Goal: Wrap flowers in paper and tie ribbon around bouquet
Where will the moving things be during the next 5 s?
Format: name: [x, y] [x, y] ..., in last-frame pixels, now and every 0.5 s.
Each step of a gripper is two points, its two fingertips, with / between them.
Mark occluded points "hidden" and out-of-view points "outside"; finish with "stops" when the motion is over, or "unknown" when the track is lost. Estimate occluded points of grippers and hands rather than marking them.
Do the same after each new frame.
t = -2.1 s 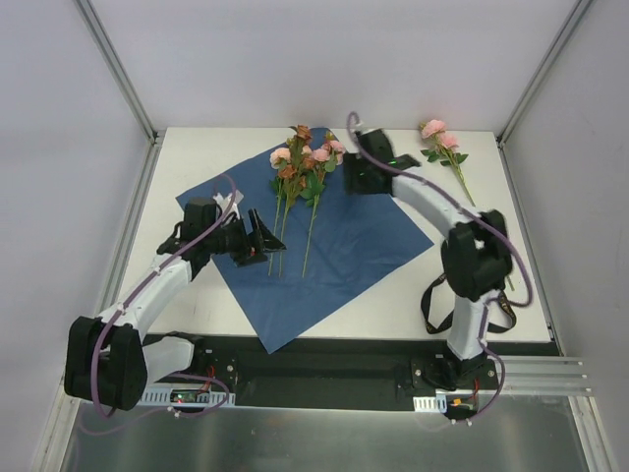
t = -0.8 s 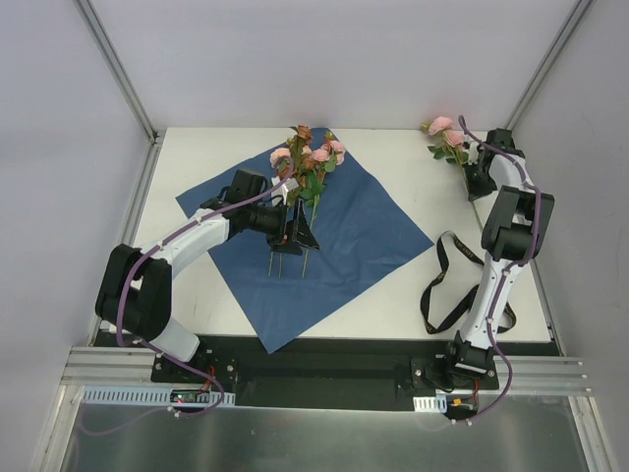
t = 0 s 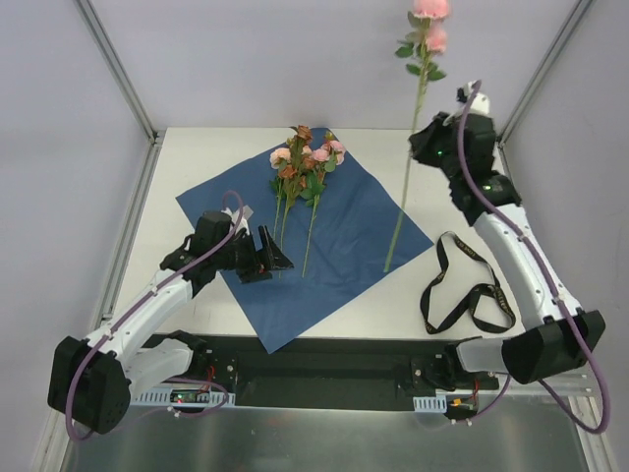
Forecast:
long pink rose stem: [417, 110] [311, 183] [304, 167] [302, 164] [302, 161] [304, 167] stops
robot's left gripper: [274, 274]/[293, 265] [273, 289]/[291, 278] [274, 296]/[290, 285] [271, 302]/[287, 291] [272, 302]/[287, 291] [274, 288]/[291, 278] [253, 260]/[268, 249] [246, 275]/[259, 264] [246, 283]/[260, 270] stops
robot's right gripper: [411, 137]/[411, 137] [309, 192]/[309, 192] [302, 177]/[302, 177] [302, 183]/[302, 183] [301, 174]/[301, 174] [301, 175]/[310, 177] [318, 225]/[336, 212] [287, 351]/[287, 323] [279, 356]/[275, 333] [279, 355]/[275, 337] [281, 353]/[280, 333]

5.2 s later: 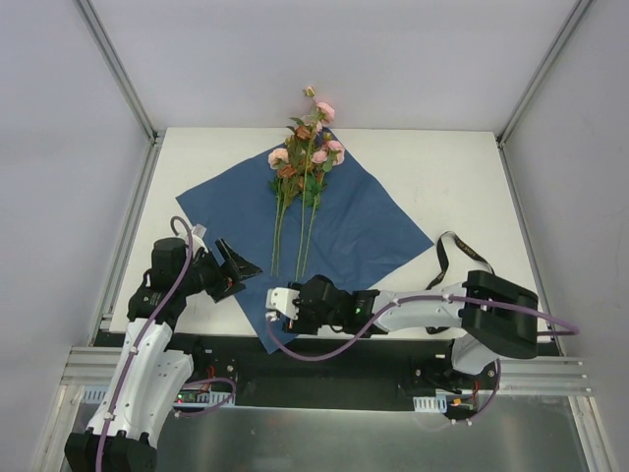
blue wrapping paper: [302, 236] [302, 236] [301, 236] [302, 228] [303, 219] [302, 216] [301, 212] stops
robot's left gripper: [246, 284]/[261, 270] [247, 282]/[261, 268] [248, 281]/[262, 267] [248, 279]/[262, 266] [247, 278]/[261, 265] [247, 281]/[260, 268] [251, 276]/[264, 263] [258, 256]/[264, 248] [254, 254]/[254, 254] [254, 257]/[254, 257] [250, 258]/[250, 258]
robot's right gripper: [292, 324]/[295, 302] [295, 340]/[294, 316] [286, 337]/[285, 329] [287, 311]/[287, 311] [286, 263]/[286, 263] [285, 245]/[285, 245] [289, 225]/[289, 225] [289, 222]/[289, 222] [287, 222]/[287, 222] [300, 232]/[314, 218] [296, 256]/[299, 255]

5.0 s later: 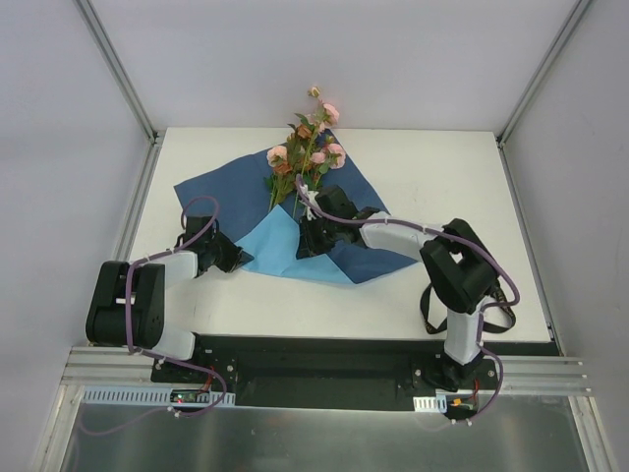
blue wrapping paper: [300, 210] [299, 212] [298, 220] [298, 223] stops
long pink rose stem: [305, 170] [305, 170] [301, 177] [299, 182] stops
peach rose stem: [273, 194] [273, 194] [271, 203] [271, 207] stops
rust orange flower stem: [287, 183] [287, 183] [284, 191] [283, 194] stops
robot's left gripper: [250, 258]/[250, 258] [253, 260]/[253, 260] [265, 274]/[265, 274] [267, 280]/[267, 280] [262, 277]/[264, 275] [262, 279]/[262, 279] [260, 280]/[260, 280] [244, 285]/[244, 285] [228, 291]/[228, 291] [212, 306]/[220, 278] [226, 298]/[231, 282]
robot's right gripper: [297, 256]/[299, 256] [328, 266]/[329, 265] [348, 258]/[354, 256] [298, 263]/[308, 259] [294, 267]/[296, 266] [286, 266]/[291, 262] [267, 278]/[267, 278] stops

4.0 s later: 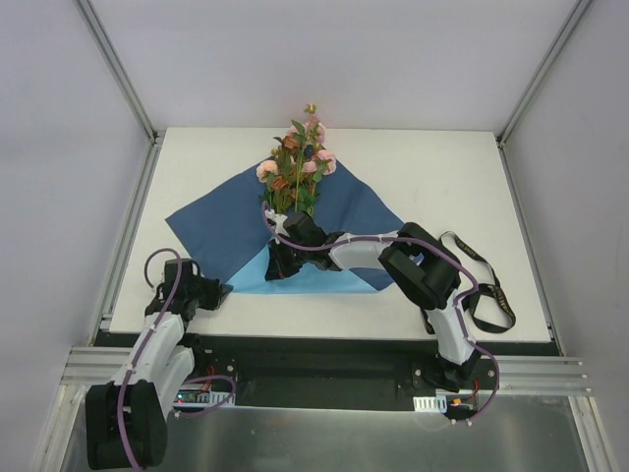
blue wrapping paper: [298, 226] [298, 226] [298, 226] [298, 226] [301, 227] [314, 228] [320, 228] [330, 229] [338, 229] [341, 231] [343, 233]
peach rose stem: [270, 209] [270, 209] [270, 209] [270, 209] [271, 211] [275, 211] [282, 210] [285, 210] [287, 211] stops
rust orange flower stem: [282, 197] [282, 197] [282, 197] [282, 197] [282, 197] [284, 199] [287, 199] [290, 199] [292, 200] [294, 202] [295, 205]
robot's left gripper: [227, 291]/[227, 291] [213, 306]/[221, 279] [227, 298]/[231, 282] [230, 289]/[230, 289] [243, 275]/[243, 275] [267, 263]/[267, 263] [290, 261]/[290, 261] [315, 267]/[315, 267] [326, 271]/[326, 271] [329, 274]/[329, 274] [328, 279]/[329, 279]
robot's right gripper: [266, 278]/[266, 278] [267, 279]/[267, 279] [267, 279]/[267, 279] [267, 279]/[267, 279] [269, 280]/[269, 280] [278, 280]/[278, 280] [309, 266]/[309, 266] [319, 266]/[319, 266] [336, 259]/[343, 263] [321, 251]/[337, 258] [331, 268]/[331, 268]

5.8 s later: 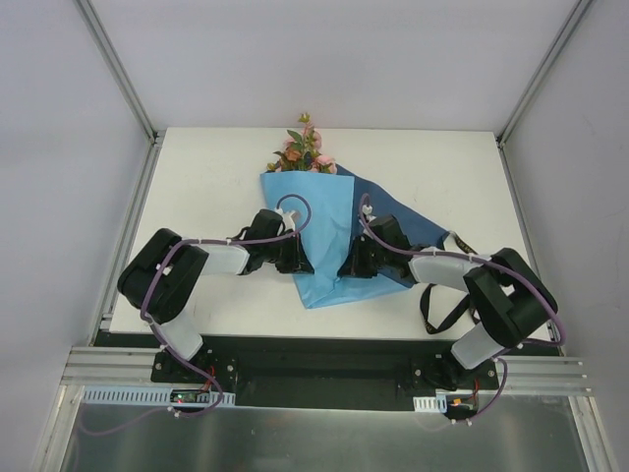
robot's left gripper: [314, 270]/[314, 270] [316, 271]/[316, 271] [309, 267]/[311, 267] [292, 255]/[292, 255] [279, 238]/[279, 238] [272, 215]/[272, 215] [262, 188]/[262, 188] [239, 170]/[239, 169] [310, 248]/[315, 247] [332, 275]/[337, 274] [335, 274]/[340, 274]
robot's right gripper: [338, 273]/[338, 273] [325, 267]/[333, 265] [307, 287]/[307, 287] [306, 287]/[306, 287] [306, 287]/[306, 287] [305, 287]/[305, 287] [306, 287]/[306, 287] [309, 286]/[309, 286] [330, 280]/[332, 280] [346, 286]/[352, 287] [373, 294]/[389, 304]

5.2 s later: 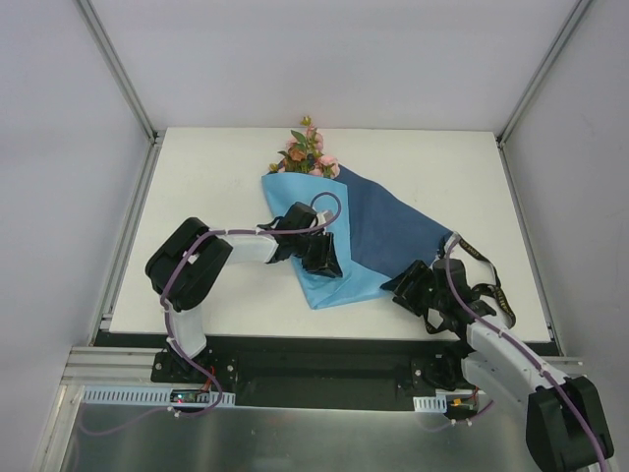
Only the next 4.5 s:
blue wrapping paper: [348, 238] [348, 238] [348, 235] [337, 232] [322, 231] [332, 233] [342, 235] [349, 236] stops
robot's left gripper: [338, 275]/[343, 275] [347, 275]/[349, 275] [349, 278]/[349, 278] stops
robot's right gripper: [382, 286]/[392, 297] [386, 283]/[393, 294] [393, 287]/[393, 287] [356, 272]/[356, 272] [380, 266]/[381, 266] [366, 288]/[377, 288] [344, 290]/[344, 290] [353, 297]/[353, 297] [354, 299]/[356, 299] [375, 298]/[386, 302]

